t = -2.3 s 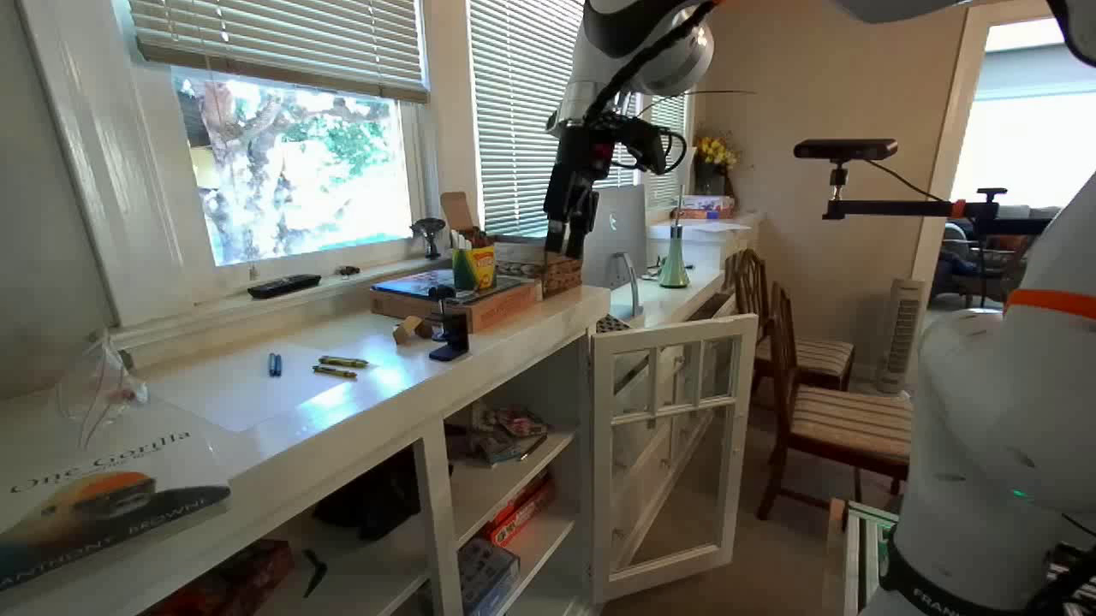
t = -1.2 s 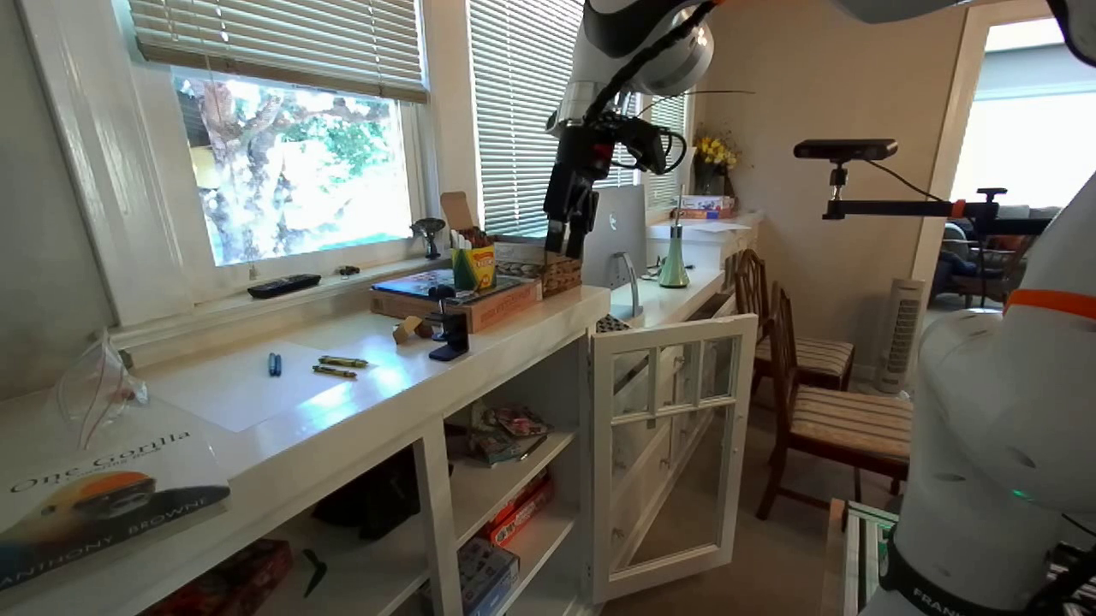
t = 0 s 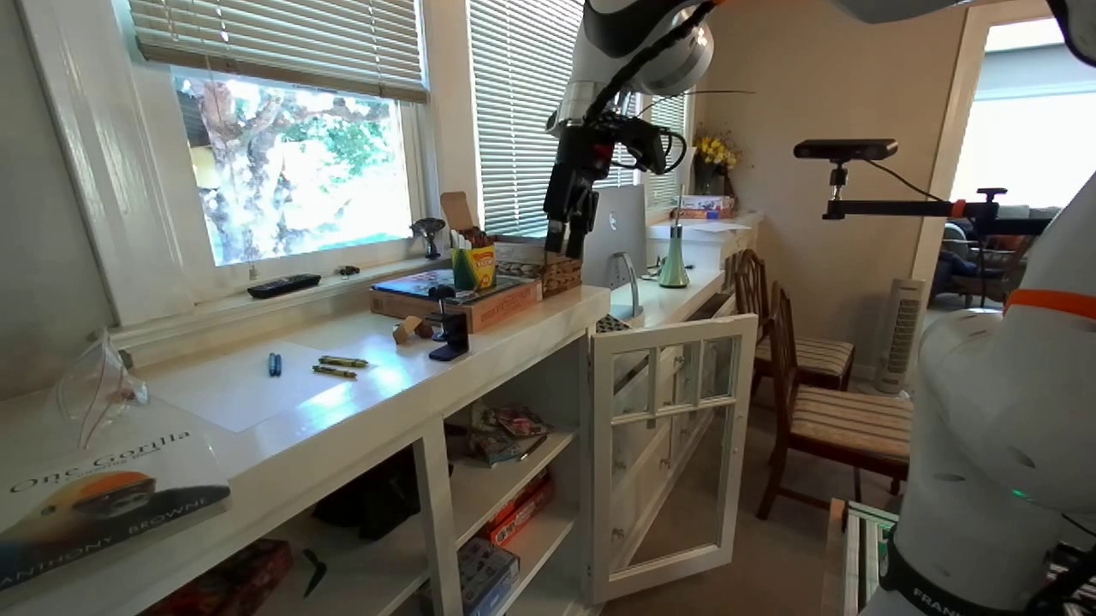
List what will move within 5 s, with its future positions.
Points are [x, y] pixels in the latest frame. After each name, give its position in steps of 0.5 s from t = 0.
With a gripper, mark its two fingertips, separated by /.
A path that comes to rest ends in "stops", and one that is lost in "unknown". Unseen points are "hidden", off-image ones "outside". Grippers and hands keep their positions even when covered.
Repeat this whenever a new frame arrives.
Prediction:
gripper: [573, 259]/[555, 254] [573, 259]/[555, 254] [571, 258]/[554, 254] [533, 265]/[525, 268] [505, 280]/[507, 288] [507, 279]/[507, 287] [491, 289]/[479, 297] [456, 300]/[435, 312] [437, 317]/[406, 334] [414, 323]/[378, 340] [394, 335]/[357, 354]

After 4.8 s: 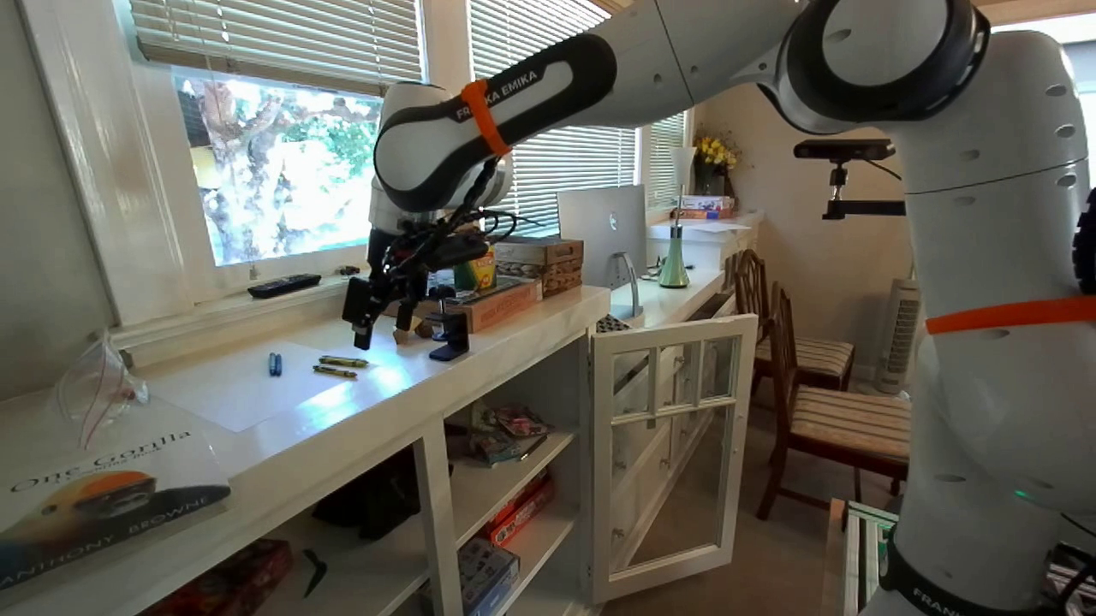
dark crayon with tan wrapper: [334, 371] [334, 371] [334, 371] [334, 371] [334, 371] [334, 371] [333, 371] [330, 372] [337, 354] [368, 311] [410, 280]
gripper: [402, 330]/[366, 348] [382, 341]/[343, 361] [373, 346]/[335, 367] [365, 354]/[325, 375] [358, 363]/[323, 381] [353, 370]/[327, 383] [350, 371]/[332, 381] [344, 375]/[340, 377] [351, 365]/[347, 368] [386, 306]/[381, 307] [431, 276]/[427, 277]

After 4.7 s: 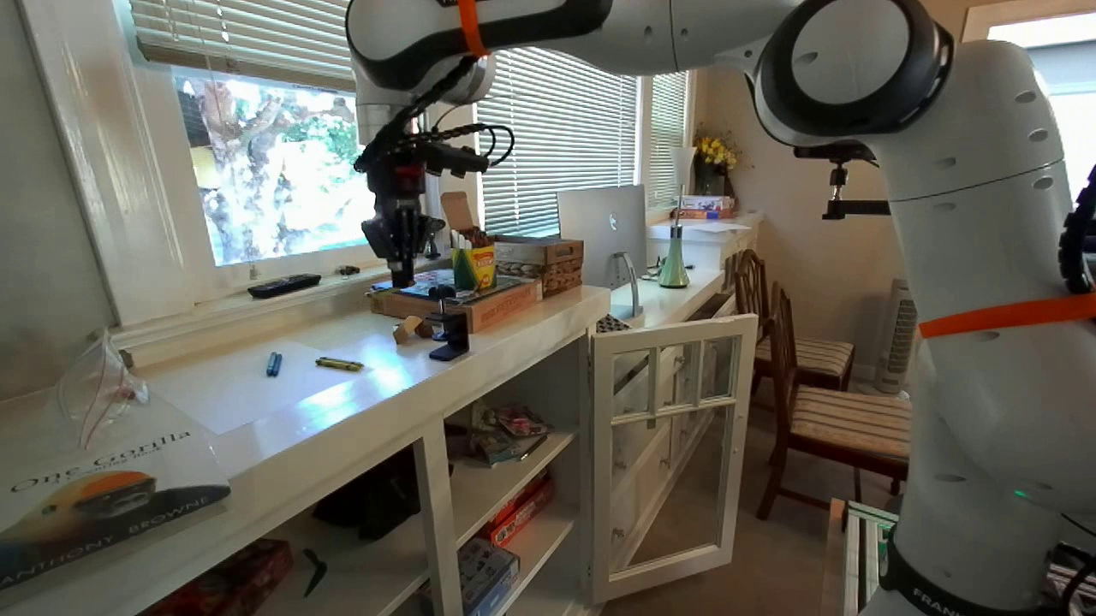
dark crayon with tan wrapper: [387, 287] [431, 272] [481, 252] [490, 248] [490, 248] [492, 246] [505, 243] [509, 243] [489, 244] [466, 245] [459, 250]
gripper: [406, 287]/[402, 288] [456, 266]/[454, 267] [501, 248]/[498, 248] [513, 241]/[510, 241] [513, 241]/[510, 241] [515, 240]/[513, 241] [530, 230]/[527, 231] [532, 237]/[530, 237] [509, 233]/[507, 234] [478, 238]/[476, 238] [471, 245]/[468, 245]

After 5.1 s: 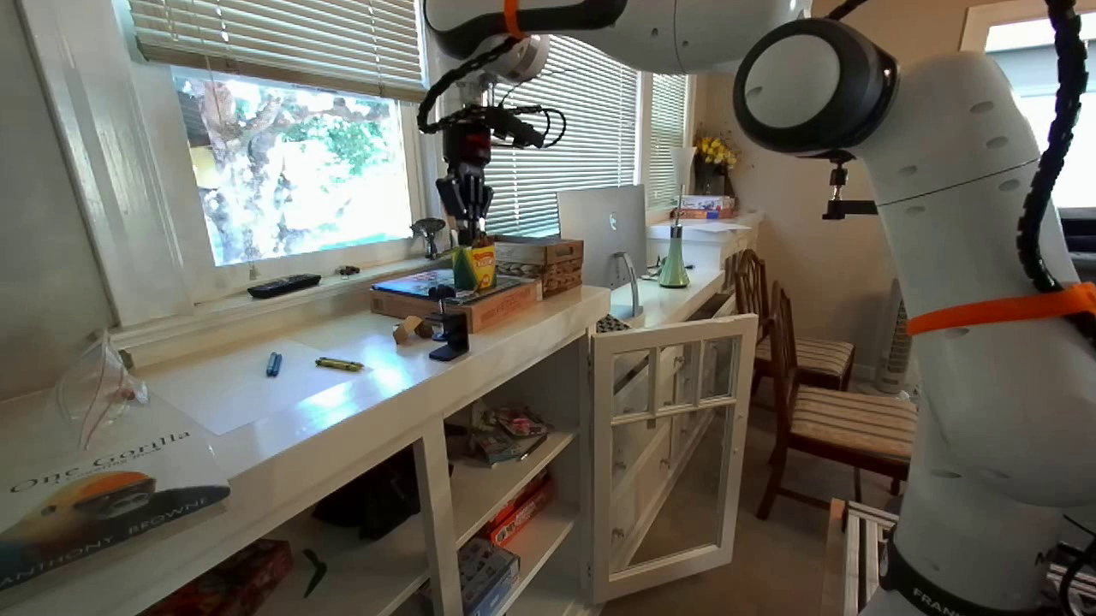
dark crayon with tan wrapper: [459, 252] [446, 266] [440, 298] [433, 332] [428, 362] [429, 365] [436, 371] [452, 381] [452, 374] [443, 367] [431, 365]
gripper: [471, 246]/[468, 246] [462, 263]/[459, 263] [444, 300]/[442, 301] [442, 336]/[439, 337] [450, 357]/[448, 359] [449, 362]/[446, 364] [455, 371]/[452, 373] [467, 385]/[464, 387] [467, 377]/[464, 379] [456, 366]/[452, 369] [444, 367]/[440, 369]

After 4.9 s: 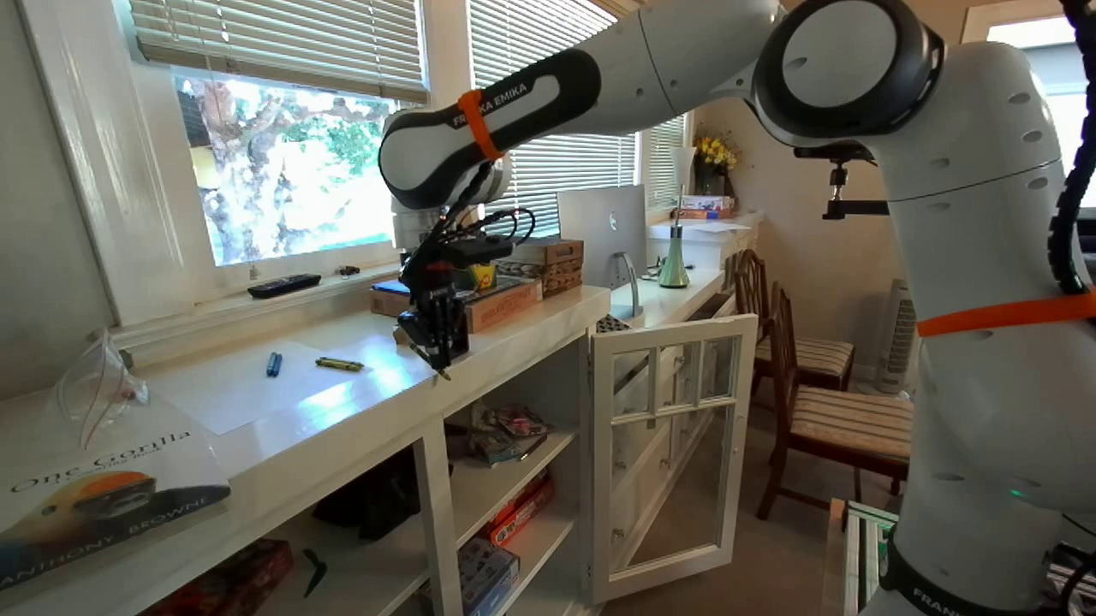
gripper: [446, 366]/[442, 368] [440, 368]/[436, 370] [439, 357]/[423, 366] [452, 347]/[418, 364] [464, 349]/[432, 367] [473, 358]/[444, 376] [471, 371]/[456, 382] [470, 369]/[454, 380] [467, 364]/[448, 379] [459, 373]/[456, 376] [459, 372]/[453, 377]

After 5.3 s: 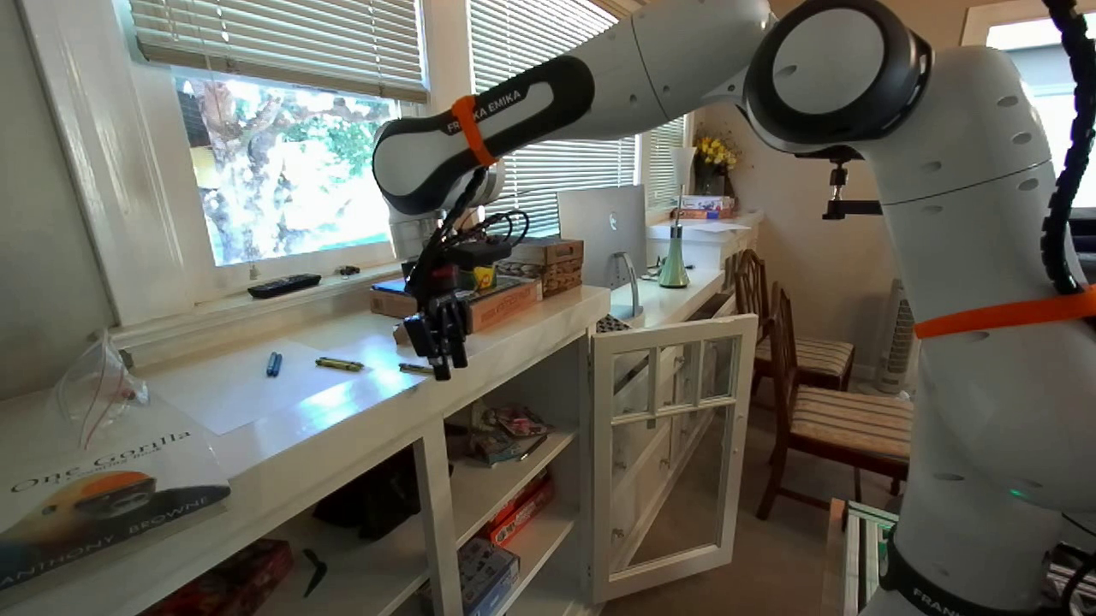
gripper: [462, 367]/[447, 379] [462, 364]/[444, 379] [455, 374]/[453, 375] [453, 374]/[453, 374] [451, 355]/[449, 356] [455, 344]/[439, 356] [450, 337]/[425, 354] [449, 344]/[427, 361] [454, 358]/[438, 373] [457, 362]/[443, 376] [454, 369]/[448, 375]

